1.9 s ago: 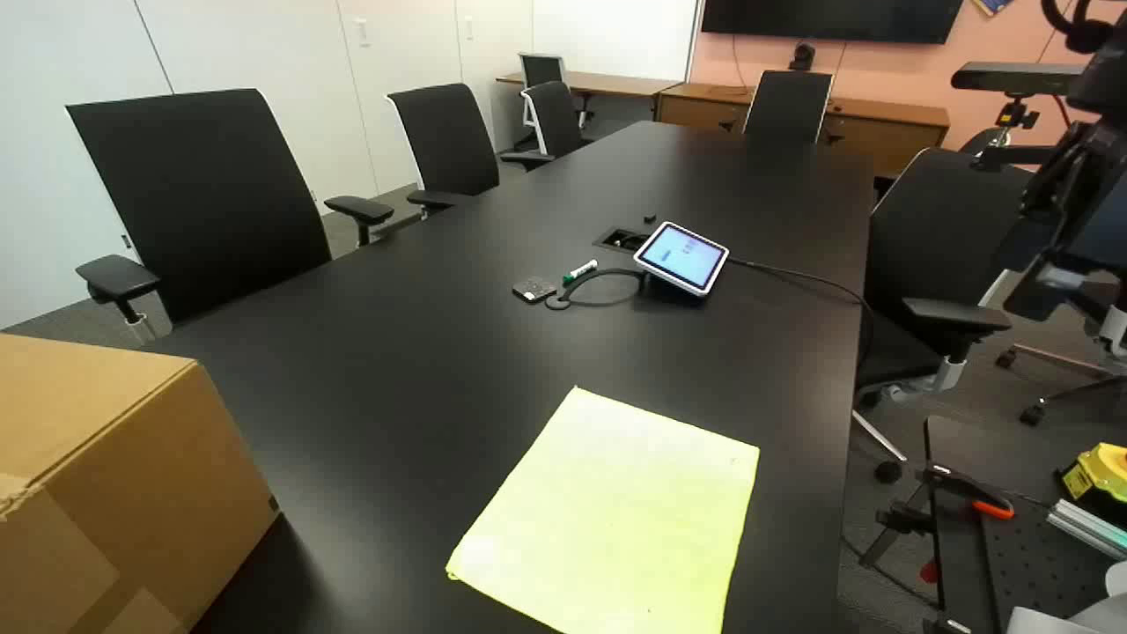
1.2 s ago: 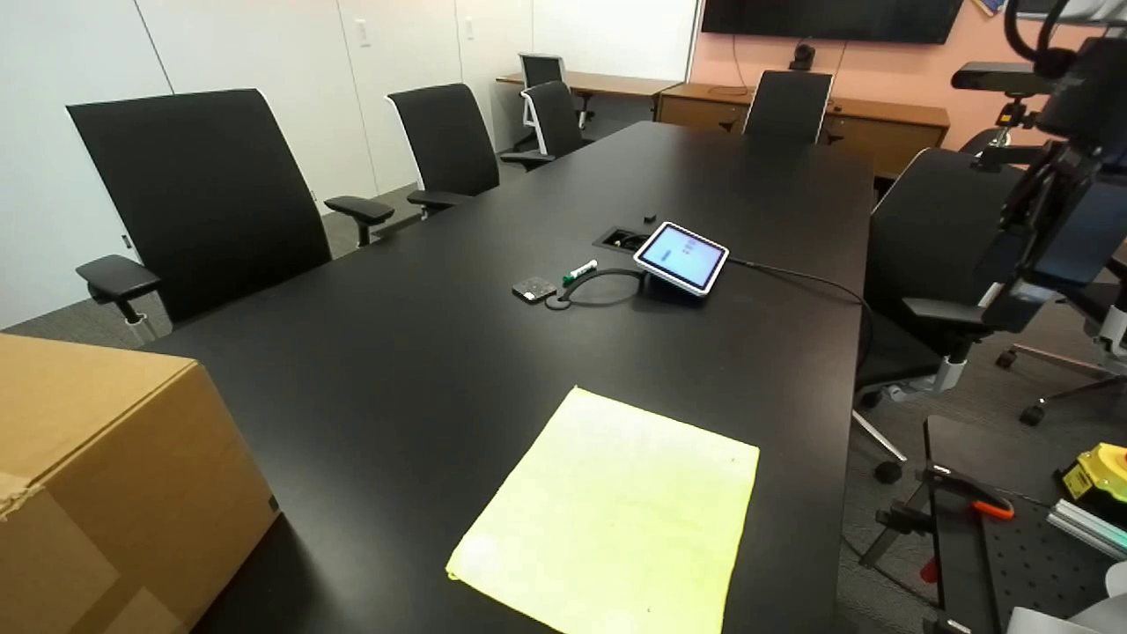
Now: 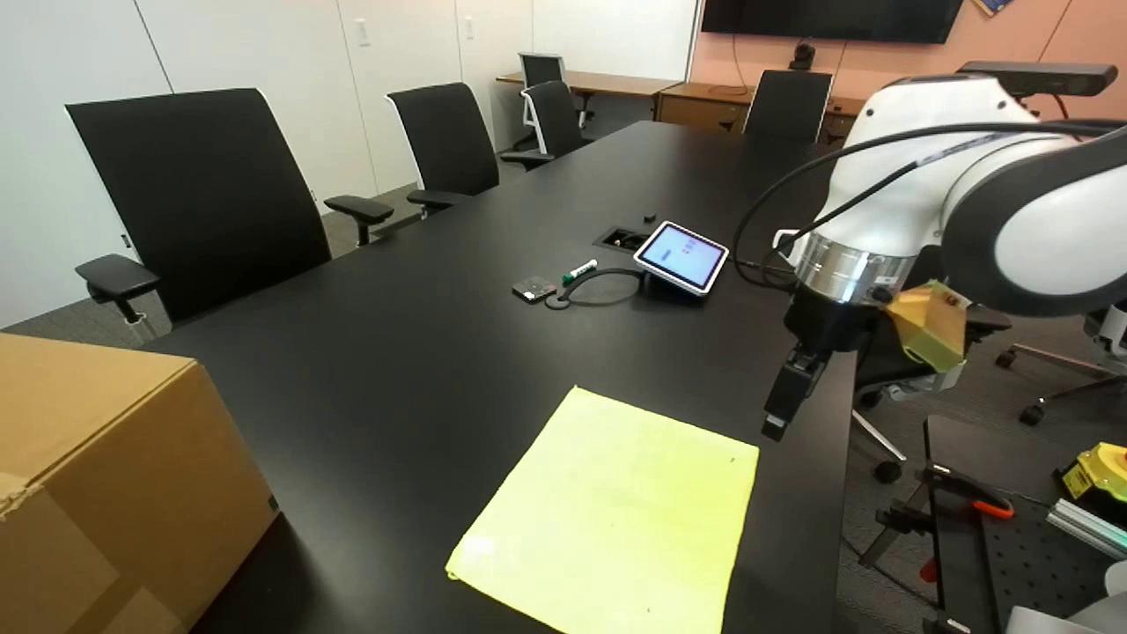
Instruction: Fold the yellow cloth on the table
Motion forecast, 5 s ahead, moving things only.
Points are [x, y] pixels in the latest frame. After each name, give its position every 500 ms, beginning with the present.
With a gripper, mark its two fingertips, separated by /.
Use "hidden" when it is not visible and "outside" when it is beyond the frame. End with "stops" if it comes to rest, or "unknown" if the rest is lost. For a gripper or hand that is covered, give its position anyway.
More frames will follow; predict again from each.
gripper: [792, 397]/[771, 434] [774, 437]/[752, 470] [758, 445]/[738, 476] [751, 440]/[731, 471] [741, 431]/[723, 462] [738, 434]/[719, 462] [738, 441]/[720, 471] [734, 447]/[718, 479] [726, 463]/[718, 477] [730, 451]/[728, 455] [706, 417]/[704, 421]

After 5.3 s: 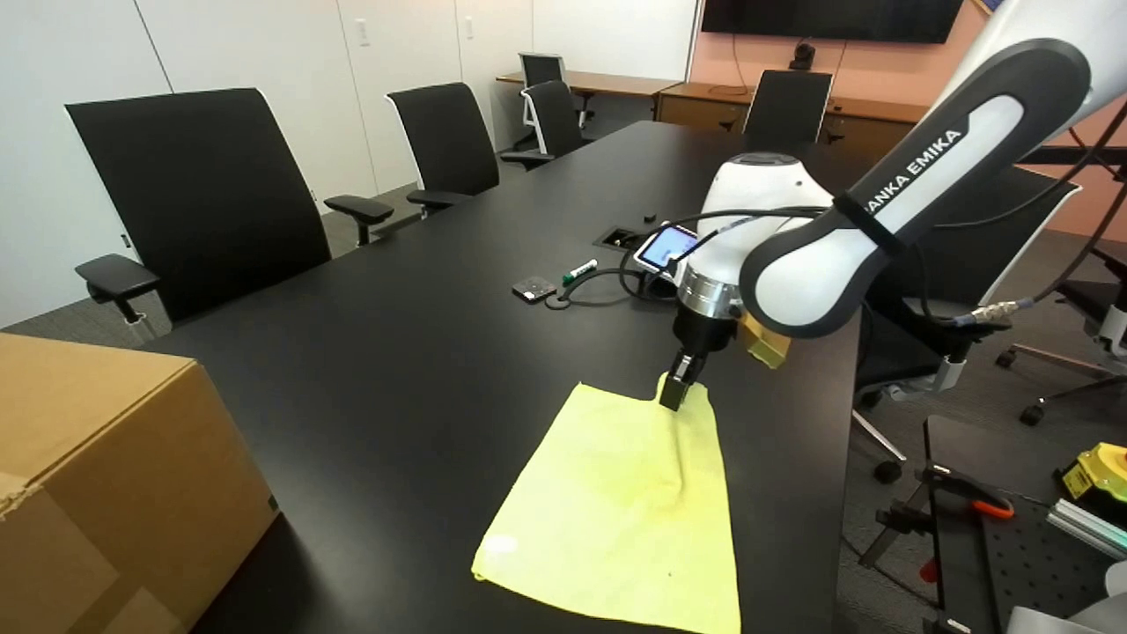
yellow cloth: [620, 507] [600, 506] stops
gripper: [676, 403]/[674, 406] [601, 392]/[599, 395] [588, 383]/[577, 392] [611, 366]/[578, 388] [685, 413]/[656, 452] [724, 501]/[705, 560] [722, 546]/[706, 615] [715, 547]/[701, 616] [707, 535]/[691, 602] [706, 531]/[690, 596] [697, 540]/[685, 585]

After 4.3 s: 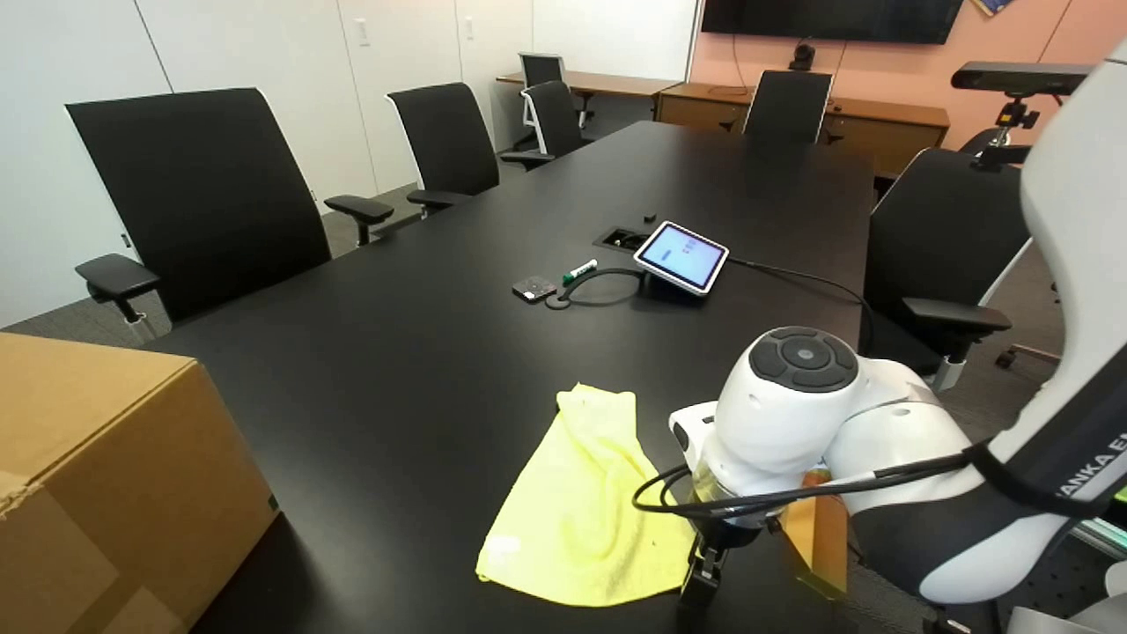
yellow cloth: [595, 509] [593, 507] [590, 505] [588, 503] [580, 501] [572, 499] [564, 497] stops
gripper: [704, 530]/[689, 596] [705, 532]/[689, 594] [689, 544]/[681, 570] [673, 533]/[672, 538] [643, 517]/[642, 524] [579, 473]/[578, 480] [529, 482]/[530, 488] [497, 505]/[502, 544] [532, 462]/[541, 536] [658, 378]/[652, 439] [804, 404]/[791, 463]

